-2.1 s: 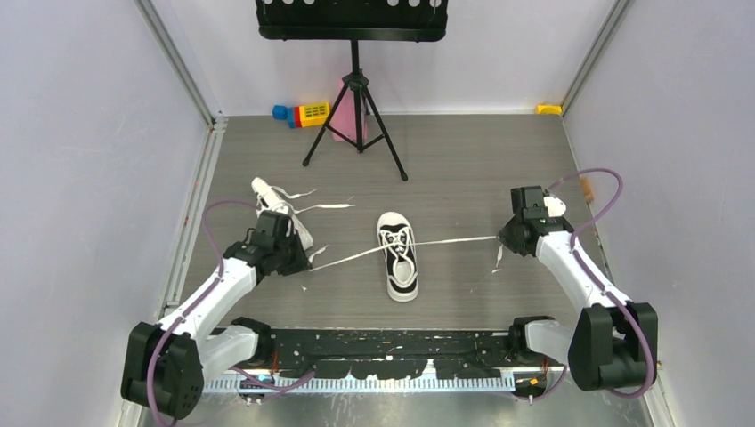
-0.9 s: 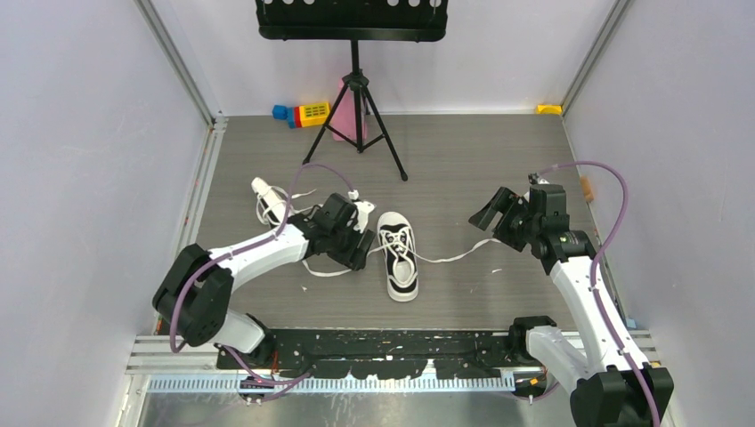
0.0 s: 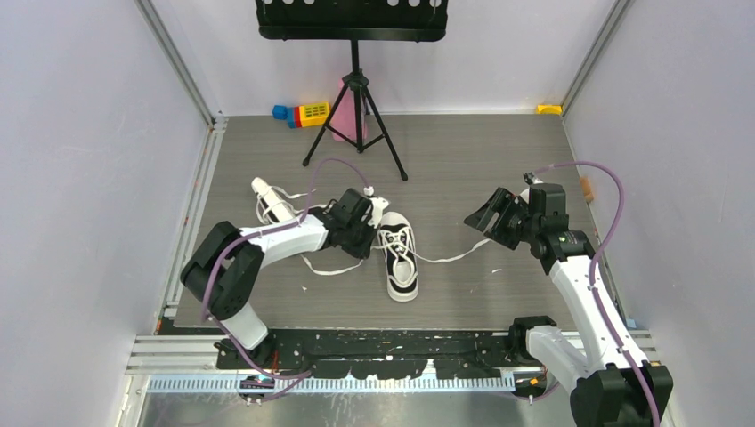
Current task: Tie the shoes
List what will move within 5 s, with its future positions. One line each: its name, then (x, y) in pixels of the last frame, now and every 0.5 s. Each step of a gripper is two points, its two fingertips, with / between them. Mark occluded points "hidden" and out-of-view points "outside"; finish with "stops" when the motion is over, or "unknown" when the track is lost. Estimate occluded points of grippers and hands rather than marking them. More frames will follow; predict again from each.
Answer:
robot's left gripper: (368, 254)/(369, 254) (375, 234)/(376, 234) (382, 225)/(383, 225) (389, 224)/(389, 225) (388, 227)/(389, 228) (375, 237)/(388, 241) (380, 226)/(399, 233) (394, 227)/(400, 230) (394, 228)/(402, 233) (396, 231)/(402, 235) (395, 238)/(395, 238)
robot's right gripper: (467, 221)/(485, 232) (415, 231)/(427, 233) (389, 225)/(399, 226) (384, 220)/(390, 221) (386, 220)/(386, 220) (388, 219)/(388, 219) (388, 219)/(388, 219) (388, 220)/(388, 220) (389, 220)/(389, 220) stops

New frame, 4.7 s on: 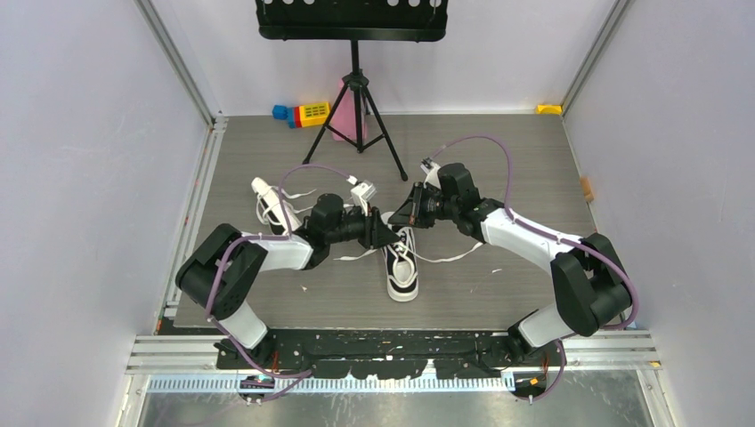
robot's right gripper: (390, 221)/(390, 221) (397, 223)/(397, 223) (400, 222)/(410, 225) (436, 234)/(448, 247) (442, 254)/(450, 268) (440, 256)/(440, 256) (457, 235)/(457, 235) (425, 219)/(425, 219) (422, 209)/(427, 213) (423, 232)/(435, 241) (417, 238)/(427, 243)

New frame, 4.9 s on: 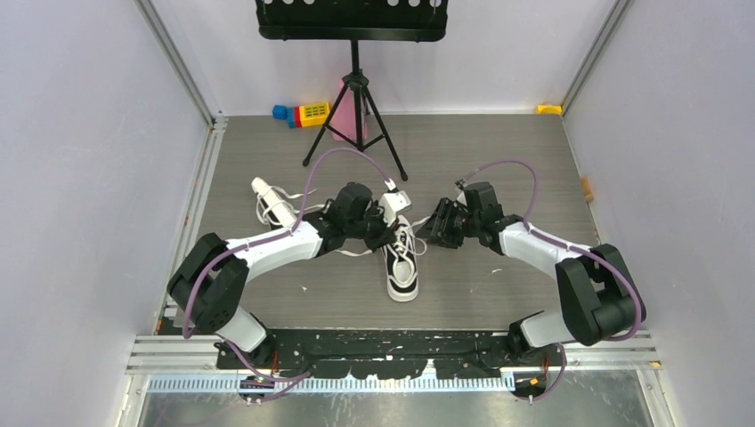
robot's right gripper: (417, 235)/(427, 240) (420, 243)/(420, 244) (415, 225)/(415, 225) (423, 223)/(423, 223) (443, 239)/(443, 239) (421, 222)/(421, 222) (403, 218)/(403, 218) (397, 214)/(399, 215) (396, 219)/(400, 222) (394, 221)/(403, 226) (395, 226)/(406, 233)

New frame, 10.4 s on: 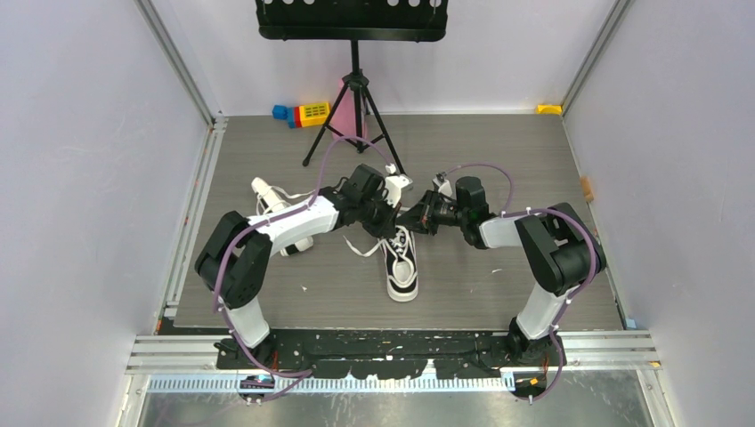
robot's left gripper: (395, 235)/(396, 235) (376, 216)/(396, 233) (368, 205)/(389, 204) (387, 215)/(398, 212) (395, 223)/(402, 222) (385, 220)/(385, 220) (368, 235)/(369, 235) (385, 242)/(387, 241) (398, 241)/(400, 241) (403, 239)/(404, 239) (407, 240)/(408, 240)

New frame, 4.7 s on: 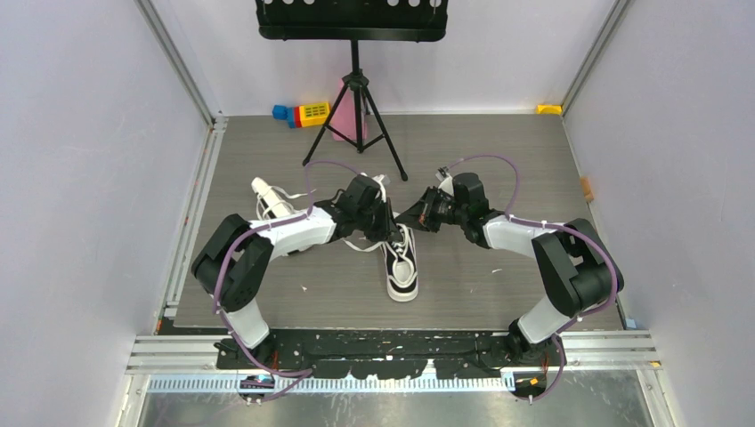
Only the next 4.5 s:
robot's left gripper: (401, 238)/(402, 238) (410, 242)/(410, 242) (412, 245)/(412, 245) (412, 245)/(412, 245) (412, 246)/(412, 246) (412, 247)/(412, 247) stops
robot's right gripper: (396, 221)/(396, 221) (400, 222)/(400, 222) (406, 225)/(407, 226) (407, 227)/(413, 231) (414, 230)/(419, 233) (412, 223)/(412, 223) (400, 211)/(400, 211) (401, 219)/(410, 223) (416, 235)/(423, 238) (409, 247)/(416, 250)

